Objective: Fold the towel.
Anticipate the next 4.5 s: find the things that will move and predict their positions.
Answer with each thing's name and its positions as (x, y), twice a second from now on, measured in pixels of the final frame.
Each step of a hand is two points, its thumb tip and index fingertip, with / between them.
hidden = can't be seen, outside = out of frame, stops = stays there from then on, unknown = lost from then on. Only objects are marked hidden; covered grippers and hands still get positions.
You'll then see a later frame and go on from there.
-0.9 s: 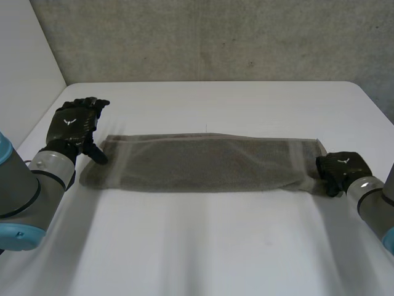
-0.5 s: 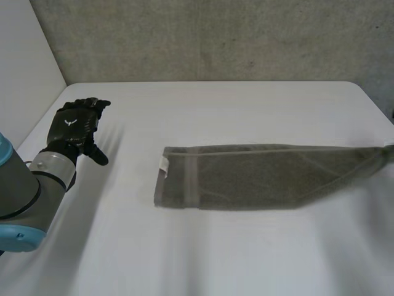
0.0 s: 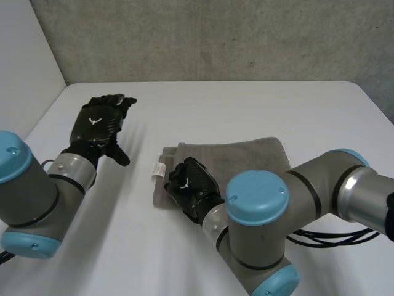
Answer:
gray towel: (224, 176) (224, 176) (224, 176) (222, 175) (220, 174) (216, 174) (206, 176) (195, 177) (191, 178) (191, 178)
left hand: (127, 163)/(135, 101) (170, 176)/(187, 118) (172, 202)/(196, 155) (164, 195)/(190, 145) (157, 189)/(184, 135) (152, 185)/(179, 128) (157, 189)/(178, 134) (163, 194)/(176, 140) (143, 146)/(150, 78) (120, 96)/(124, 14)
right hand: (176, 197)/(167, 186) (279, 197)/(257, 144) (290, 211)/(270, 159) (290, 202)/(270, 156) (290, 192)/(271, 152) (284, 185)/(265, 150) (256, 193)/(238, 152) (228, 200)/(211, 153) (255, 146)/(246, 84) (293, 89)/(291, 13)

